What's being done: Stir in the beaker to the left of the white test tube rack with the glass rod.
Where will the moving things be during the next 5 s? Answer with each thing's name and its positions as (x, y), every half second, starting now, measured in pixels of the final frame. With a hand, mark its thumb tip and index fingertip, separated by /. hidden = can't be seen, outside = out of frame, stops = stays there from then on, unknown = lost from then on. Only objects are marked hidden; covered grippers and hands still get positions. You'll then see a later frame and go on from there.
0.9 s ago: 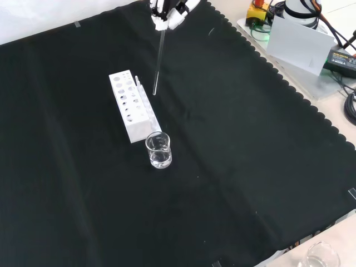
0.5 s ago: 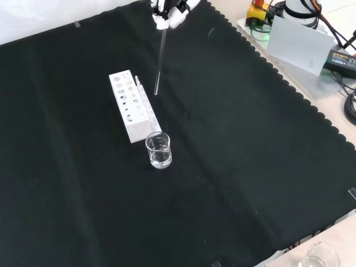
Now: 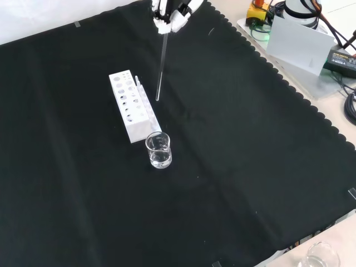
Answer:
glass rod: (162, 63) (162, 78) (163, 90) (162, 98) (162, 106) (158, 113) (158, 121) (161, 126) (162, 130) (155, 132) (154, 133)
five-fingered robot hand: (174, 29)/(166, 31) (174, 43)/(165, 47) (172, 55)/(164, 59) (170, 65)/(162, 70) (169, 74)/(161, 79) (164, 83)/(156, 88) (162, 93)/(155, 99) (165, 100)/(158, 106) (165, 105)/(159, 111) (157, 107)/(151, 112) (157, 108)/(150, 113)

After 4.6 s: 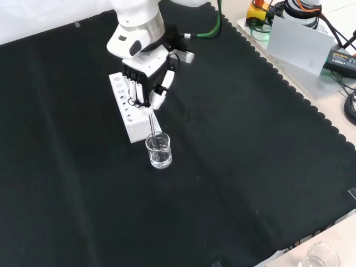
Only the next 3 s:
five-fingered robot hand: (155, 107)/(149, 112) (157, 108)/(151, 113) (159, 110)/(153, 115) (161, 111)/(155, 116) (161, 109)/(155, 114) (162, 107)/(155, 112) (162, 105)/(156, 111)

